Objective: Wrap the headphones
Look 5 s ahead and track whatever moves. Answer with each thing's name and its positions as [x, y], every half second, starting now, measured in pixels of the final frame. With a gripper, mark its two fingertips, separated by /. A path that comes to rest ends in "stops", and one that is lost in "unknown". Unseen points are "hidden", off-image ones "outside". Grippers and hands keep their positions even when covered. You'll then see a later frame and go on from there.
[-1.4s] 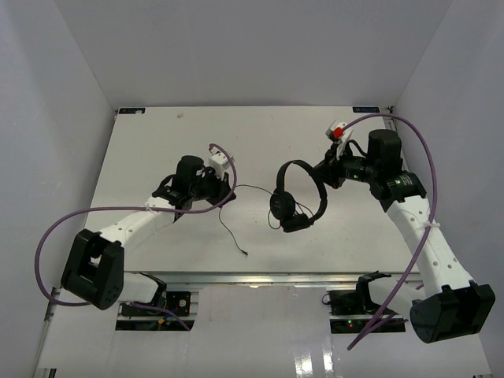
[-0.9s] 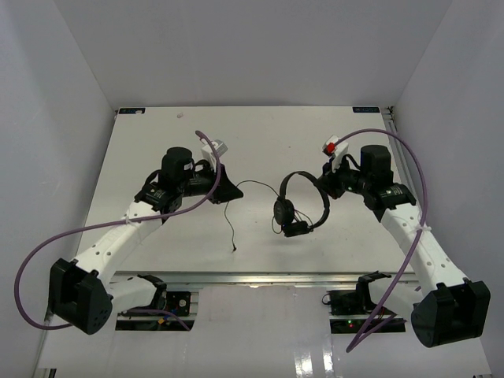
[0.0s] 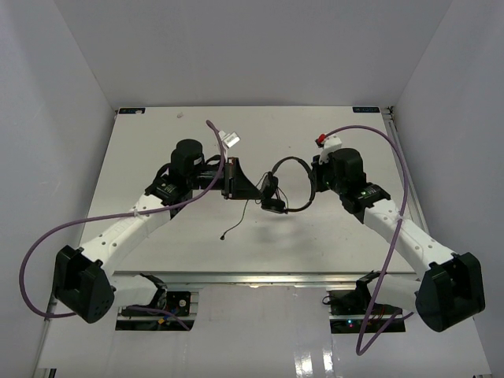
black wired headphones: [287, 186] [283, 179] [283, 170] [283, 164] [281, 158] [283, 164] [284, 176] stops
robot's left gripper: [264, 196]/[264, 196] [289, 199]/[289, 199] [296, 203]/[296, 203] [290, 205]/[290, 205] [270, 220]/[273, 222] [260, 221]/[270, 231] [253, 233]/[263, 240] [256, 231]/[265, 245] [276, 221]/[284, 236] [285, 230]/[292, 246] [287, 231]/[293, 245]
robot's right gripper: [310, 174]/[310, 174] [305, 171]/[305, 171] [304, 163]/[304, 163] [306, 155]/[306, 155] [306, 152]/[306, 152] [304, 153]/[304, 153] [297, 159]/[297, 159] [299, 162]/[299, 162] stops

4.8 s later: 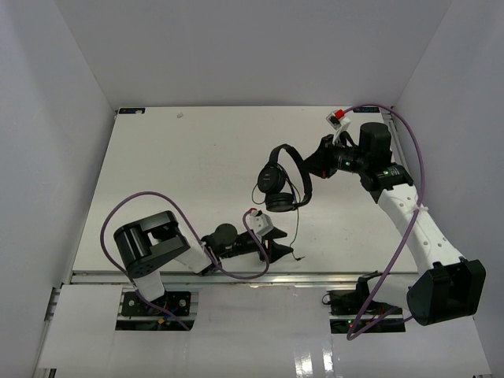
black wired headphones: [284, 179] [284, 179] [283, 179] [283, 179] [283, 180] [287, 194] [293, 209] [291, 216] [284, 208] [279, 202] [276, 199]
robot's left gripper: [288, 234]/[294, 249] [279, 230]/[287, 245] [280, 227]/[288, 243] [294, 232]/[296, 236] [292, 235]/[292, 235] [264, 226]/[264, 226] [257, 218]/[257, 218] [260, 222]/[260, 222] [257, 207]/[257, 207] [250, 197]/[251, 198] [243, 195]/[249, 196]
robot's right gripper: [298, 164]/[298, 164] [298, 164]/[298, 164] [298, 164]/[298, 164] [298, 165]/[298, 165] [298, 166]/[298, 166] [299, 173]/[299, 172] [302, 183]/[303, 183] [298, 191]/[299, 191] [293, 184]/[293, 184] [287, 178]/[287, 178] [282, 180]/[287, 172]

